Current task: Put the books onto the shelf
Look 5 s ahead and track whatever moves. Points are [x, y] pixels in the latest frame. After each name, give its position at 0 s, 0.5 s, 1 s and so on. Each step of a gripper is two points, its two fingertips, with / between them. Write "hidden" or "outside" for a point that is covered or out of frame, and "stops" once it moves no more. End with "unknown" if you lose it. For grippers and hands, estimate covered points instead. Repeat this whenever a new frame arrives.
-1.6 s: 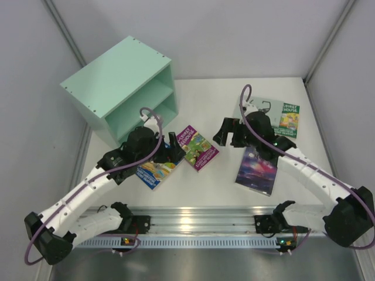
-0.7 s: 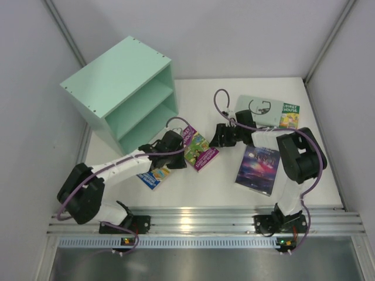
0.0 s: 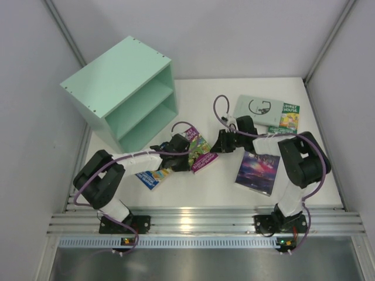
purple Treehouse book: [197, 149] [201, 152] [205, 155] [209, 158] [209, 159] [212, 158] [220, 149] [219, 148] [217, 143] [216, 136] [215, 133]
robot's left gripper: [190, 170]/[190, 170] [185, 168]/[193, 167] [184, 160]/[199, 155] [189, 173]/[202, 163] [198, 175]/[207, 164] [202, 168]/[204, 165] [211, 152]/[214, 150] [210, 151]/[214, 149] [209, 146]/[213, 143] [206, 140]/[209, 137] [206, 138]/[209, 135]
robot's right gripper: [211, 151]/[212, 151] [217, 151]/[218, 151] [223, 148]/[224, 148] [223, 149]/[224, 149] [224, 153]/[224, 153] [226, 153]/[227, 158] [234, 139]/[242, 155] [240, 152]/[244, 170] [229, 151]/[233, 167] [223, 145]/[227, 159] [218, 145]/[221, 160]

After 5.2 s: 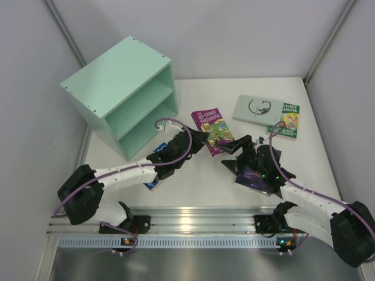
purple Treehouse book: [214, 132] [210, 128] [206, 126] [202, 130] [198, 137] [196, 138] [196, 142] [197, 130] [193, 115] [190, 113] [180, 108]
robot's left gripper: [205, 136]/[208, 133] [199, 135]/[202, 132] [187, 145]/[198, 137] [165, 144]/[179, 140] [169, 153]/[183, 150] [166, 150]/[182, 148] [175, 153]/[180, 152] [182, 140]/[185, 139] [179, 122]/[183, 121] [178, 122]/[182, 121] [167, 124]/[178, 121]
robot's right gripper: [218, 145]/[222, 160] [217, 139]/[217, 143] [227, 125]/[227, 127] [221, 131]/[221, 132] [217, 136]/[217, 136] [216, 133]/[215, 133] [214, 138]/[213, 138] [214, 114]/[217, 127] [212, 113]/[216, 130] [202, 110]/[203, 121] [192, 112]/[192, 116]

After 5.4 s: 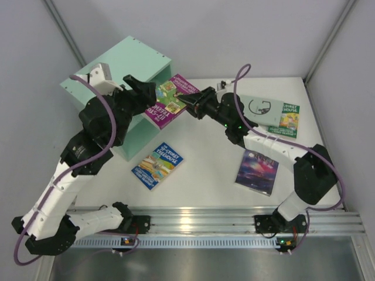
purple Treehouse book: [171, 101] [152, 106] [148, 101] [147, 100] [149, 101] [148, 100] stops
robot's left gripper: [137, 90]/[154, 83] [116, 86]/[137, 77] [126, 97]/[146, 90] [126, 102]/[146, 96] [126, 103]/[146, 97] [126, 104]/[146, 98] stops
robot's right gripper: [178, 98]/[178, 101] [159, 102]/[160, 105] [149, 95]/[150, 97] [155, 90]/[160, 99] [159, 96]/[166, 107] [159, 96]/[166, 105] [160, 98]/[162, 101] [156, 94]/[157, 97] [161, 89]/[164, 94] [166, 89]/[171, 96] [165, 92]/[170, 99]

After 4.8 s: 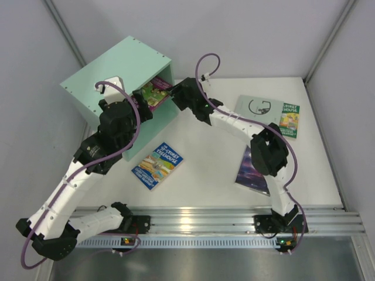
blue Treehouse book: [157, 166] [157, 166] [157, 166] [157, 166] [157, 166] [157, 166] [157, 166] [157, 166] [156, 166] [166, 162] [190, 158]
robot's left gripper: [125, 106]/[145, 101] [124, 106]/[144, 101] [123, 107]/[144, 102] [123, 107]/[144, 102] [123, 107]/[144, 102] [124, 108]/[144, 103] [124, 106]/[145, 102] [141, 119]/[148, 119] [140, 141]/[140, 141] [143, 145]/[143, 145] [160, 156]/[160, 156]
robot's right gripper: [167, 91]/[172, 99] [157, 97]/[162, 104] [154, 98]/[158, 104] [153, 97]/[156, 102] [152, 96]/[155, 101] [152, 96]/[154, 101] [166, 96]/[171, 102] [176, 114]/[183, 117] [168, 156]/[177, 154] [180, 156]/[188, 154] [217, 151]/[224, 152]

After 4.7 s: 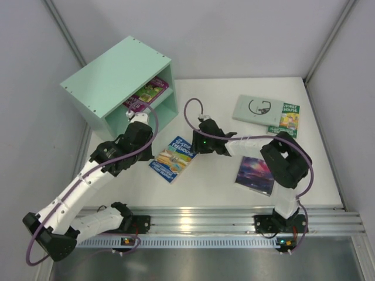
blue Treehouse book: [173, 159] [205, 156] [207, 158] [208, 160] [205, 163] [203, 167] [203, 167] [202, 164] [201, 162] [201, 162] [202, 158]
robot's left gripper: [149, 151]/[149, 151] [167, 162]/[167, 162] [182, 176]/[182, 176] [187, 168]/[187, 168] [180, 164]/[183, 163] [182, 171]/[190, 168] [187, 166]/[187, 166] [187, 163]/[187, 163] [188, 160]/[188, 160] [187, 160]/[187, 160] [182, 162]/[187, 160]
robot's right gripper: [193, 150]/[199, 150] [223, 163]/[230, 164] [210, 137]/[220, 135] [214, 157]/[223, 156] [215, 163]/[225, 163] [206, 170]/[217, 169] [205, 167]/[218, 166] [202, 160]/[216, 161] [205, 164]/[215, 168] [203, 159]/[209, 163] [207, 163]/[209, 165]

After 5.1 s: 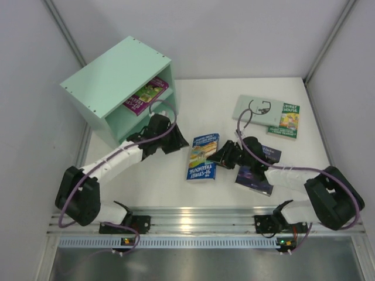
blue Treehouse book: [203, 157] [178, 119] [156, 99] [148, 104] [152, 110] [152, 113] [152, 120] [147, 112] [142, 102] [141, 96] [141, 92]
robot's left gripper: [179, 149]/[188, 145] [147, 91]/[167, 81] [123, 108]/[144, 99] [121, 111]/[143, 103] [117, 115]/[139, 107] [120, 116]/[142, 108] stops
robot's right gripper: [207, 158]/[210, 160] [192, 118]/[194, 120] [161, 106]/[163, 108] [155, 114]/[156, 116] [159, 117]/[161, 119] [158, 121]/[160, 123] [159, 125]/[161, 127] [151, 110]/[153, 113] [148, 108]/[150, 111] [144, 93]/[146, 95] [141, 89]/[142, 92]

